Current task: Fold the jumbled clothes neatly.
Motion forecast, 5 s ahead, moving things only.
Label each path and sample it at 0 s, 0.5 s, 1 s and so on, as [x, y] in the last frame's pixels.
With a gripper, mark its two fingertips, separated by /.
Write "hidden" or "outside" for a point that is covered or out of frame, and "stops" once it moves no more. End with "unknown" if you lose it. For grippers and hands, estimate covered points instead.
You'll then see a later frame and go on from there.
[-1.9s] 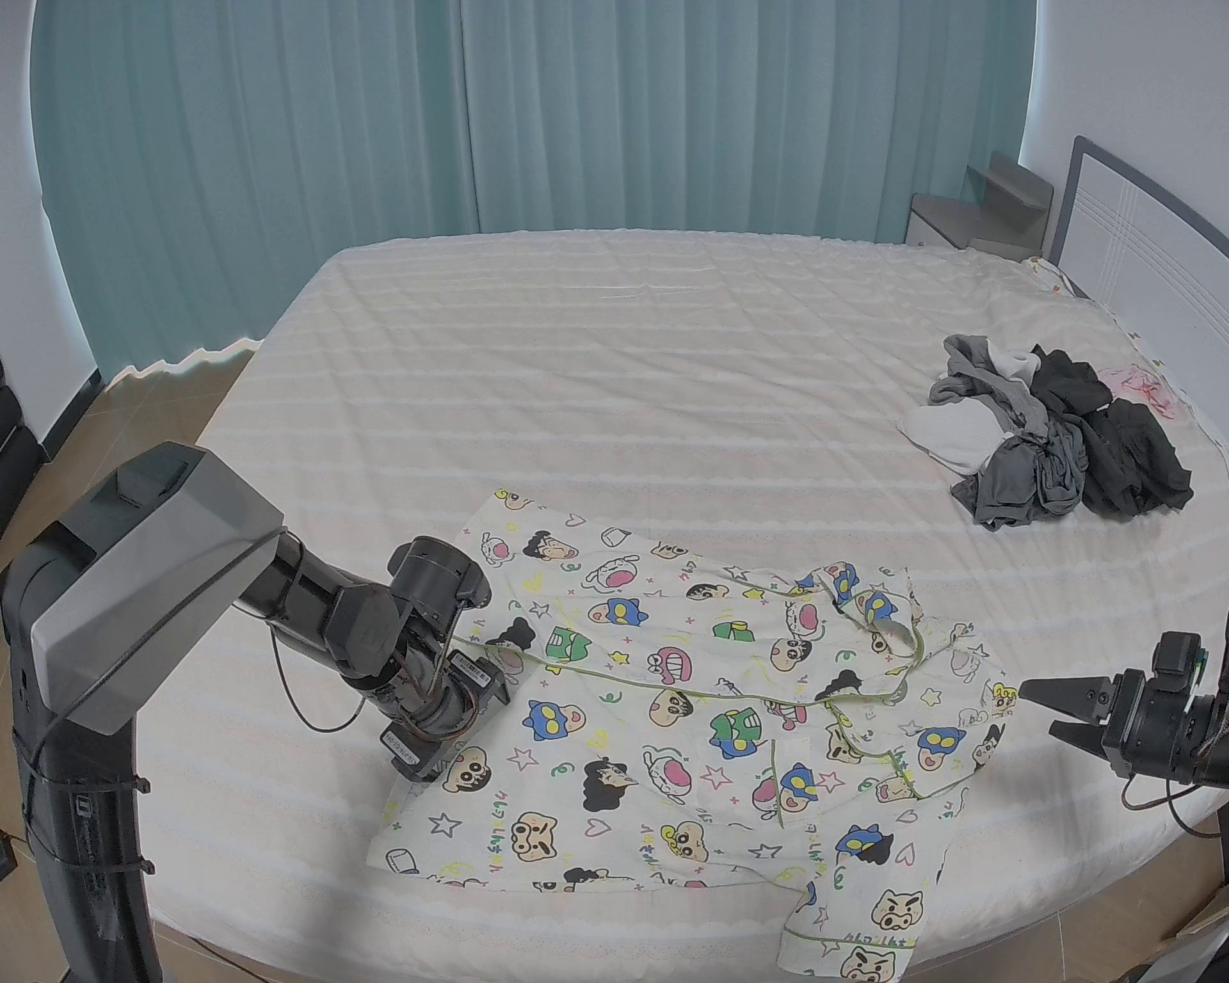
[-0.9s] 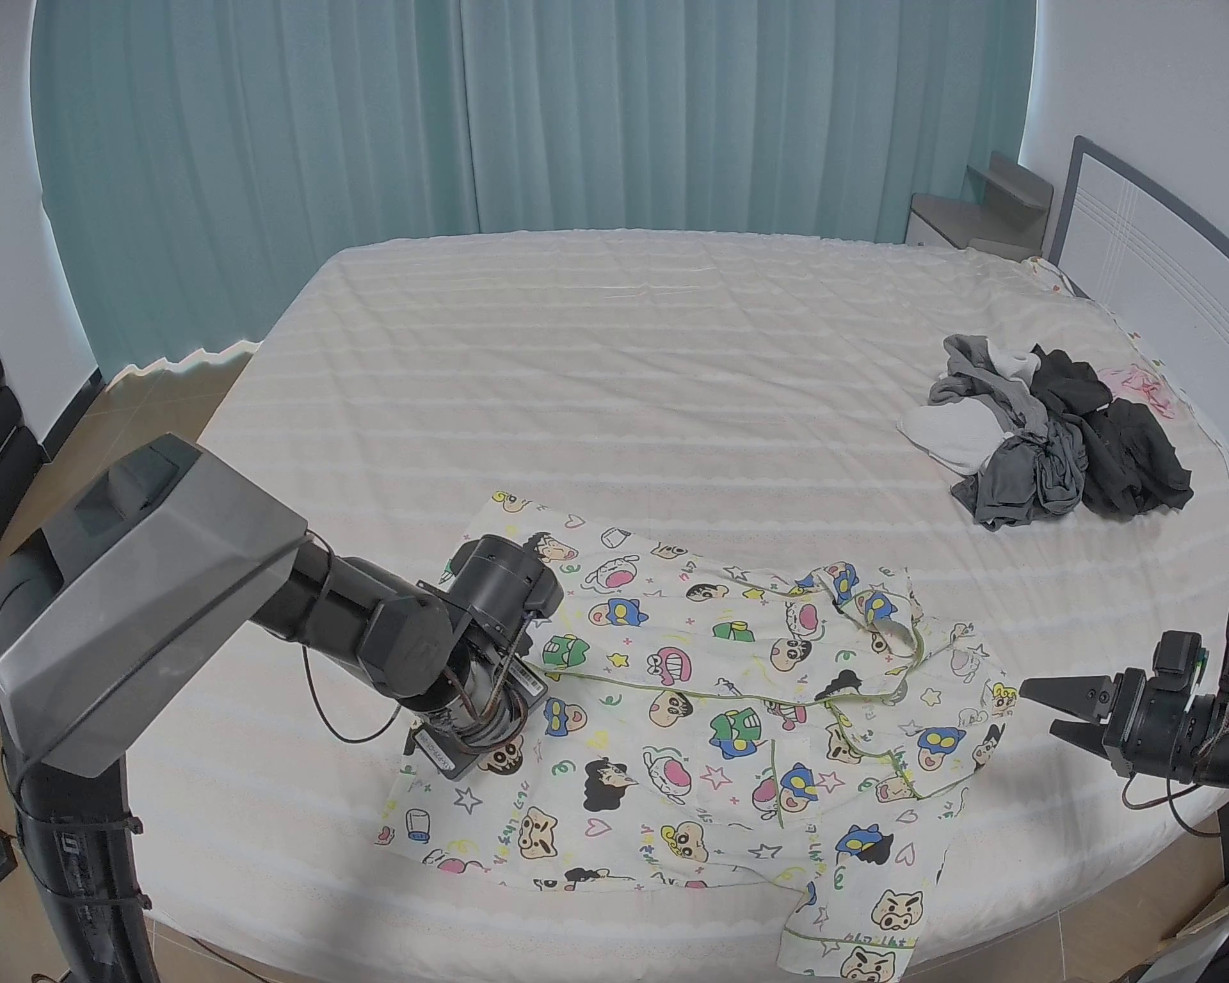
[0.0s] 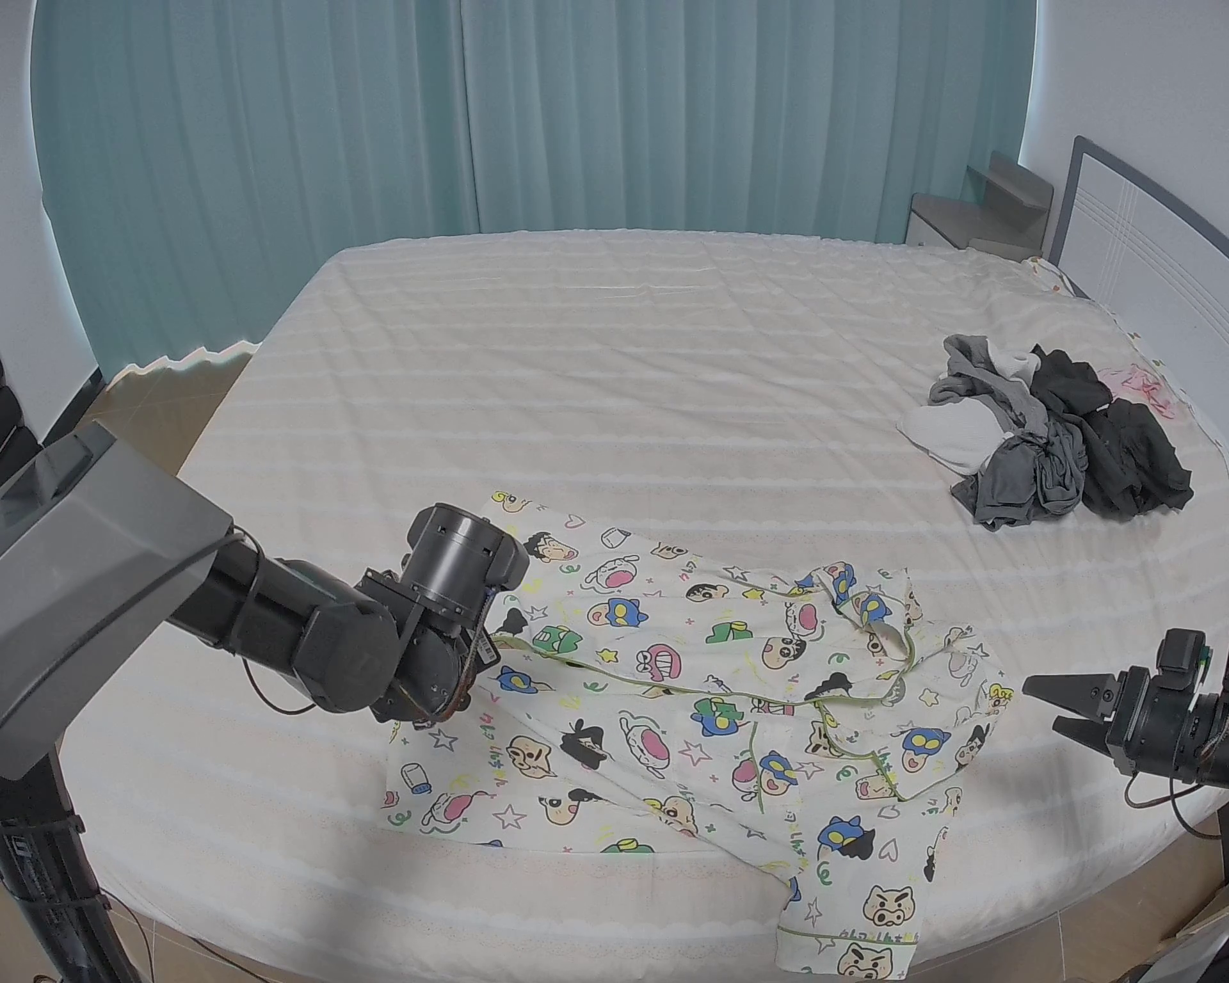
white cartoon-print pajama shirt: [705, 712] [705, 712] [705, 712] [705, 712] [705, 712] [705, 712] [697, 718] [685, 731] [679, 724] [678, 701] [678, 665]
robot's left gripper: [428, 657]/[432, 654] [384, 673]/[470, 638] [388, 770]/[480, 733] [376, 846]/[466, 813] [389, 845]/[471, 806] [387, 824]/[452, 786] [390, 843]/[394, 841] [356, 884]/[361, 883] [342, 889]/[430, 854] [366, 879]/[445, 828] [372, 874]/[447, 821]
robot's right gripper: [1028, 677]/[1057, 713] [1029, 678]/[1058, 714] [1017, 724]/[1057, 741] [1006, 771]/[1053, 772] [1004, 775]/[1052, 774] [1003, 778]/[1051, 776] [1002, 787]/[1051, 780] [999, 792]/[1049, 784] [993, 803]/[1043, 793] [962, 843]/[1015, 827] [912, 817]/[969, 813]

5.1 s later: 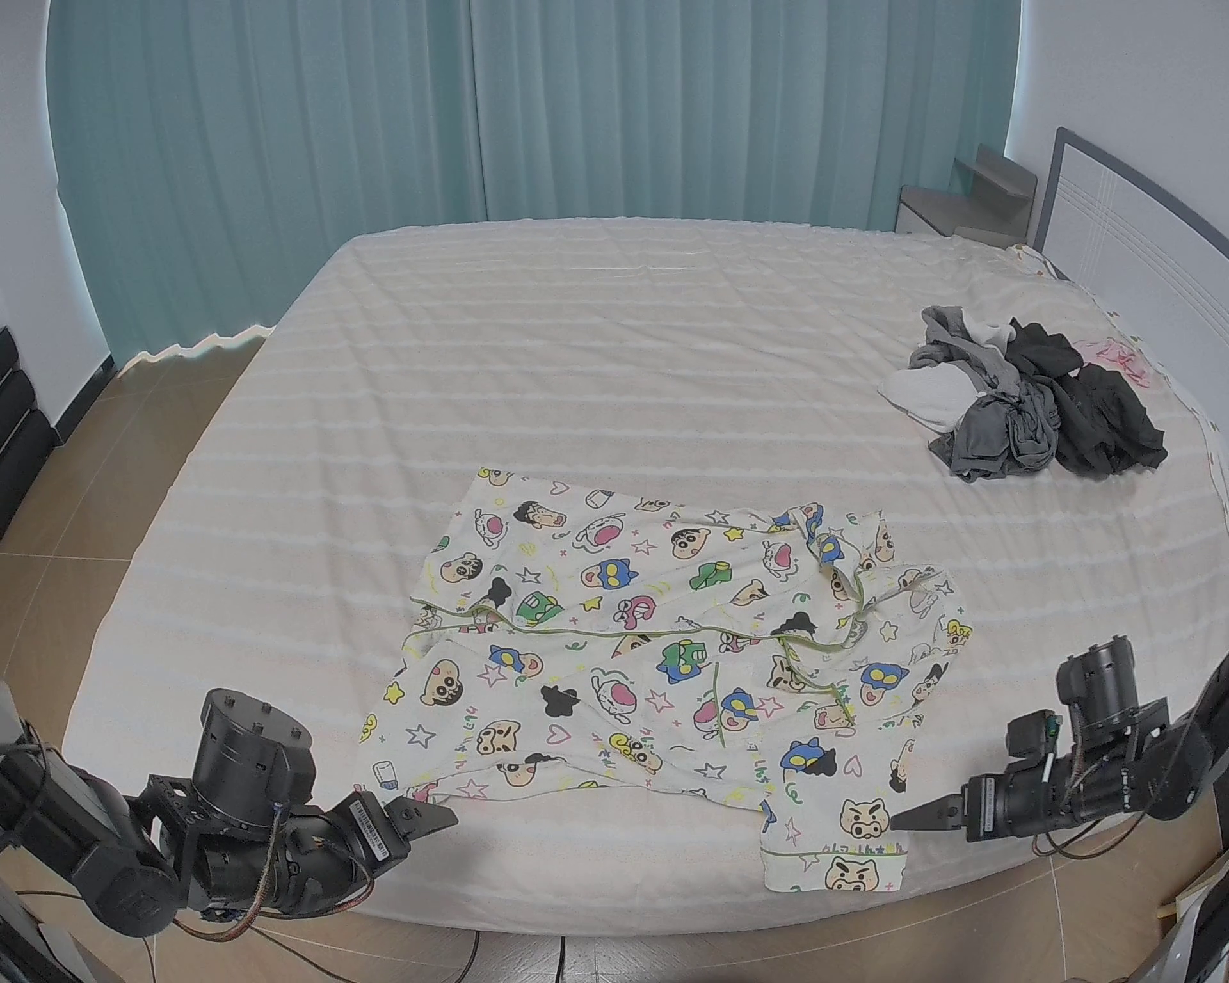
white cartoon-print pajama shirt: [678, 657] [678, 657] [678, 657] [688, 668] [695, 678] [694, 678] [693, 678] [691, 678] [687, 685] stops
robot's left gripper: [374, 870]/[449, 817] [376, 870]/[449, 817] [375, 871]/[448, 818] [375, 872]/[448, 819] [376, 874]/[449, 820] [368, 836]/[434, 778] [369, 817]/[435, 761] [383, 815]/[421, 787] [377, 830]/[381, 828] [357, 854]/[361, 852] [342, 869]/[361, 860]
robot's right gripper: [894, 815]/[955, 812] [836, 819]/[906, 818] [829, 818]/[883, 815] [900, 844]/[903, 844] [932, 874]/[935, 873] [922, 858]/[924, 857] [917, 867]/[920, 867] [916, 868]/[919, 868] [917, 870]/[920, 869] [919, 877]/[922, 877] [917, 886]/[921, 885]

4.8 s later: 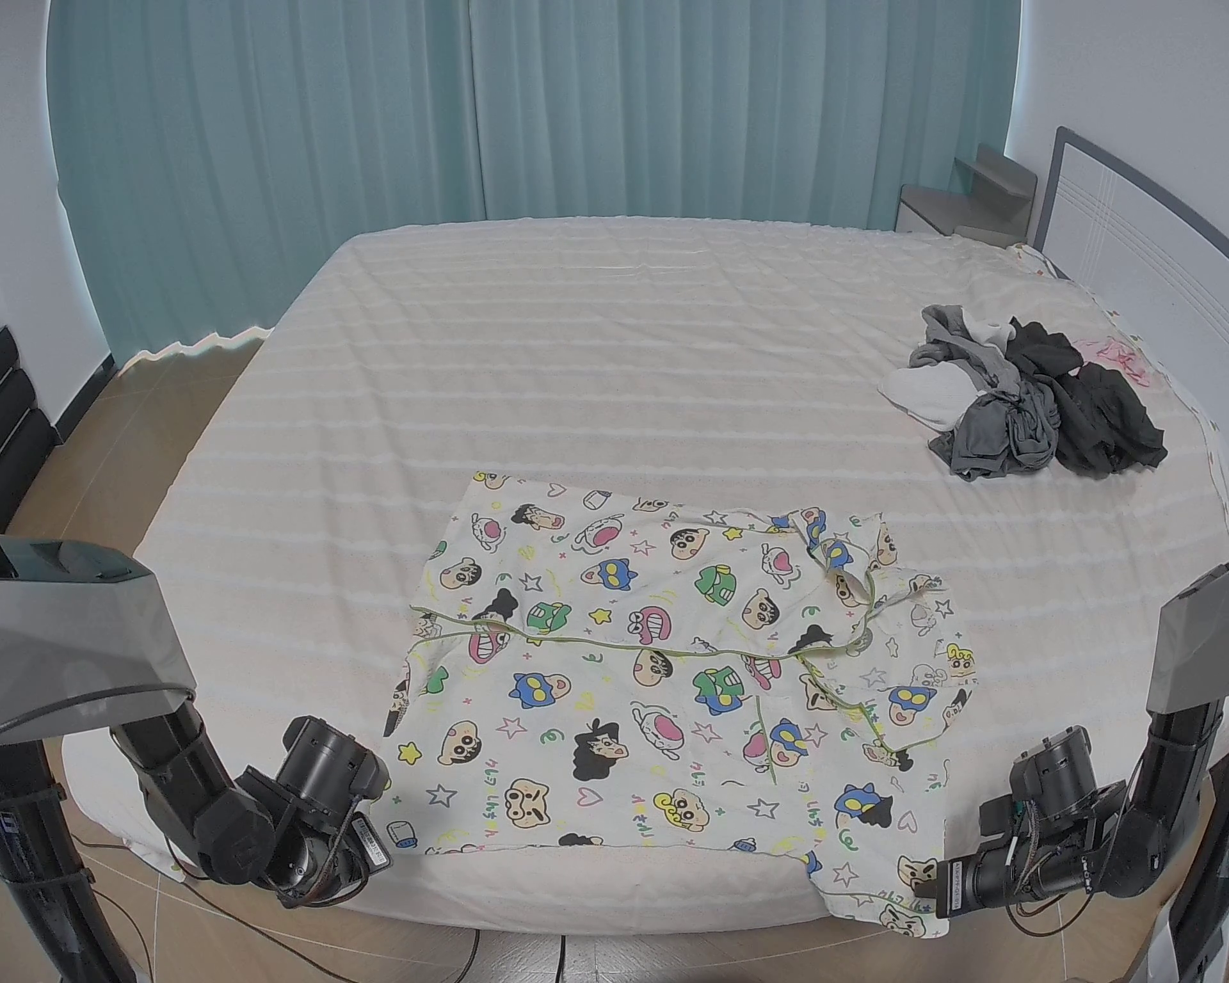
white cartoon-print pajama shirt: [684, 687] [683, 687] [682, 695] [682, 731] [682, 747] [682, 746] [685, 739] [689, 723] [689, 730] [688, 737] [688, 759]
robot's left gripper: [349, 866]/[353, 864] [316, 874]/[395, 832] [348, 806]/[414, 737] [355, 771]/[411, 690] [355, 754]/[400, 664] [358, 766]/[405, 678] [357, 767]/[404, 680] [357, 771]/[405, 684] [362, 778]/[411, 693] [365, 771]/[412, 684] [368, 765]/[413, 680]
robot's right gripper: [918, 885]/[921, 884] [892, 885]/[959, 872] [932, 755]/[997, 767] [891, 567]/[933, 633] [816, 568]/[862, 642] [804, 551]/[854, 618] [811, 386]/[862, 447] [812, 381]/[871, 429] [805, 452]/[870, 491] [816, 495]/[883, 531] [838, 520]/[891, 577]

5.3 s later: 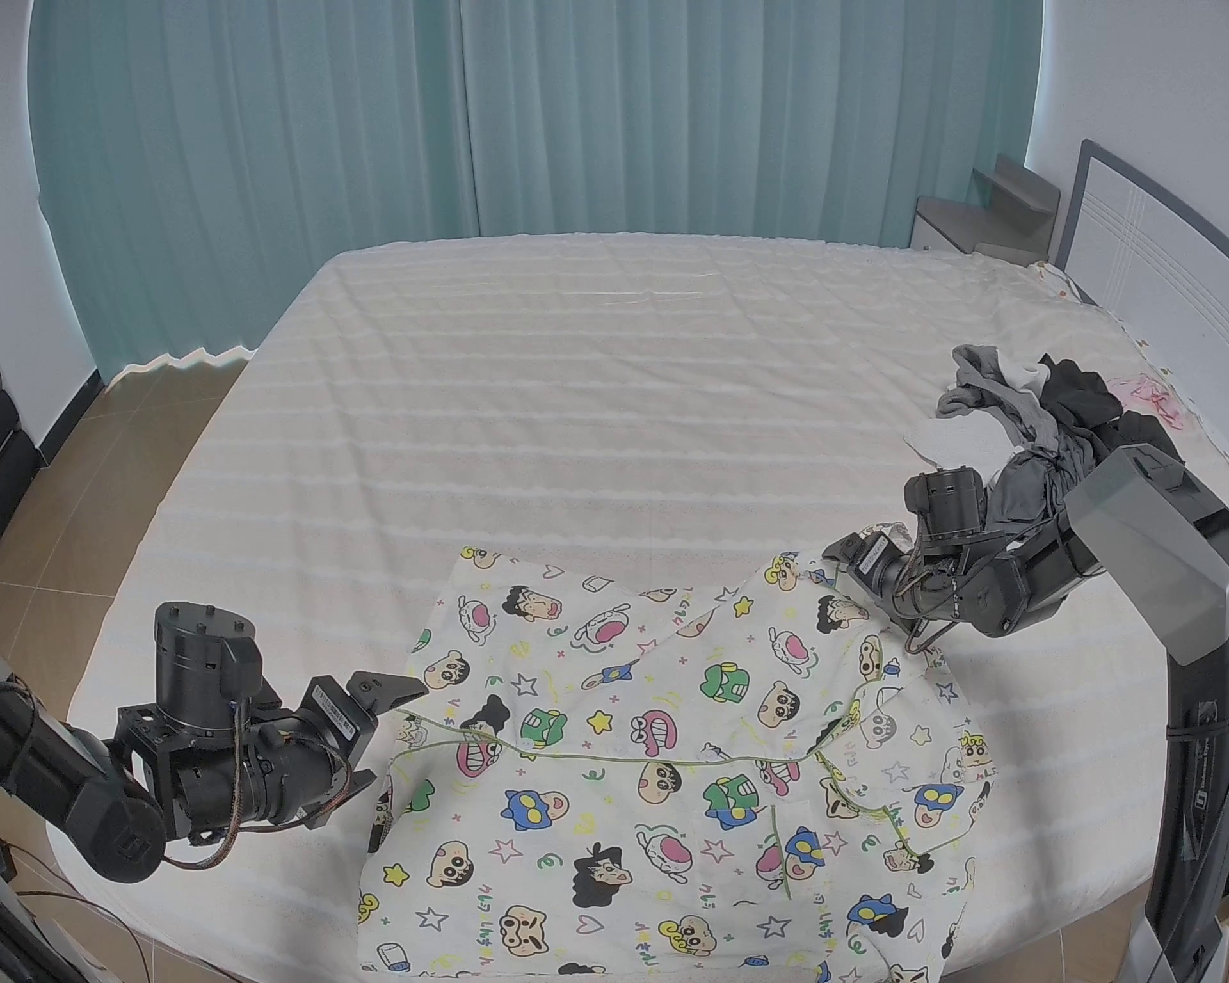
white cartoon-print pajama shirt: [689, 785] [689, 785] [689, 781] [689, 781] [689, 781] [689, 781] [689, 781] [691, 781] [695, 778] [694, 755] [694, 732]
robot's left gripper: [371, 771]/[416, 687] [372, 775]/[418, 691] [373, 777]/[420, 694] [374, 778]/[421, 695] [377, 782]/[426, 700] [379, 786]/[428, 705] [380, 788]/[430, 707] [380, 788]/[429, 707] [380, 788]/[429, 708] [380, 788]/[429, 707] [387, 799]/[438, 720]
robot's right gripper: [826, 547]/[879, 602] [816, 504]/[867, 559] [816, 406]/[862, 465] [844, 509]/[895, 560] [883, 575]/[931, 614] [899, 612]/[941, 650] [909, 650]/[927, 667] [929, 669]/[932, 671] [973, 668]/[975, 670] [964, 656]/[997, 694] [979, 682]/[1025, 724]

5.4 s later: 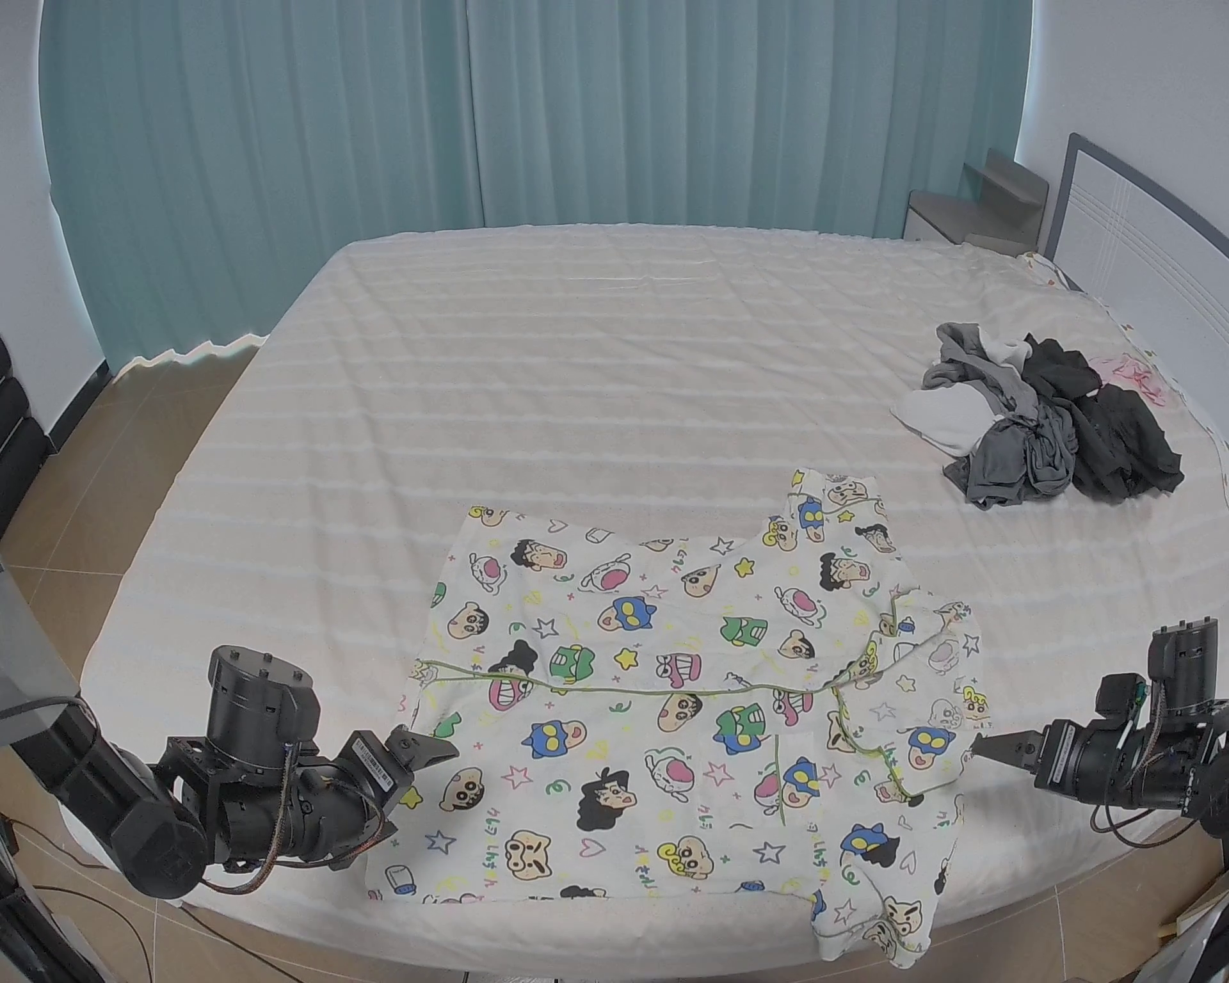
white cartoon-print pajama shirt: [693, 714] [692, 693] [692, 671] [691, 662] [691, 663] [689, 663] [688, 660] [688, 660] [688, 660] [688, 665] [688, 677]
robot's left gripper: [394, 823]/[449, 749] [375, 843]/[442, 781] [380, 856]/[459, 810] [378, 843]/[462, 806] [404, 817]/[416, 812] [388, 805]/[392, 803] [363, 787]/[368, 785] [374, 782]/[378, 780] [375, 782]/[379, 780] [370, 797]/[374, 795] [362, 815]/[366, 814]
robot's right gripper: [978, 737]/[1033, 759] [963, 773]/[1026, 781] [960, 779]/[1023, 785] [959, 778]/[1022, 783] [953, 792]/[1017, 793] [939, 827]/[1006, 824] [902, 842]/[971, 824] [850, 893]/[920, 860] [867, 875]/[870, 874] [882, 874]/[885, 873] [904, 908]/[907, 907]

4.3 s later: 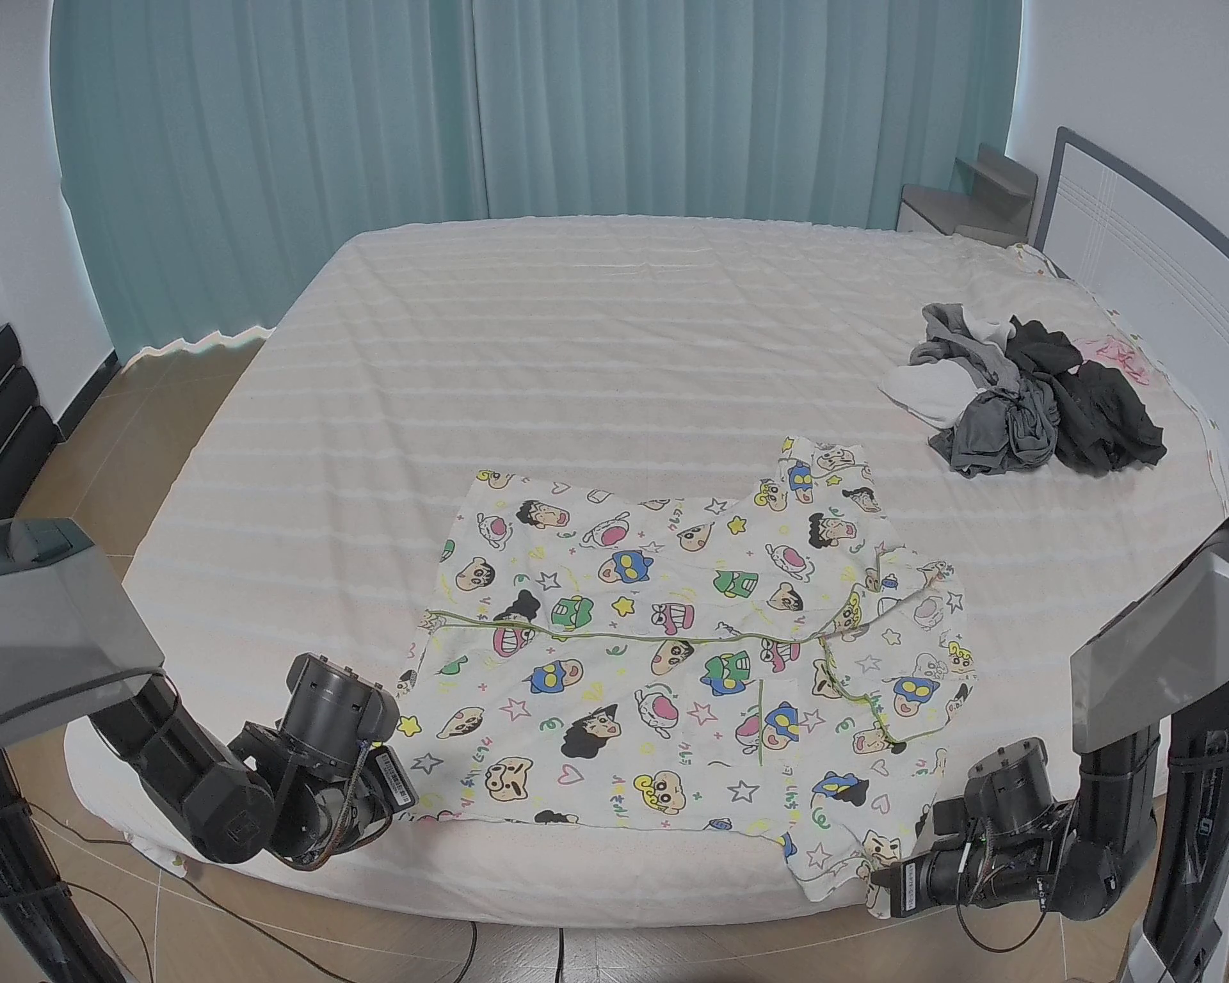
white cartoon-print pajama shirt: [688, 660] [688, 672] [688, 693] [686, 716] [688, 703] [691, 655] [689, 641] stops
robot's left gripper: [373, 789]/[377, 787] [366, 803]/[371, 801] [355, 835]/[360, 833] [356, 868]/[361, 867] [377, 809]/[382, 808] [400, 657]/[404, 654] [422, 598]/[425, 595] [406, 621]/[461, 566] [382, 625]/[432, 546] [384, 761]/[422, 669] [335, 683]/[373, 603]
robot's right gripper: [873, 870]/[877, 869] [896, 902]/[899, 901] [913, 929]/[917, 928] [928, 947]/[931, 946] [934, 876]/[937, 875] [954, 720]/[956, 721] [937, 640]/[940, 641] [907, 629]/[947, 661] [938, 586]/[979, 633] [888, 607]/[926, 665] [885, 627]/[930, 674]

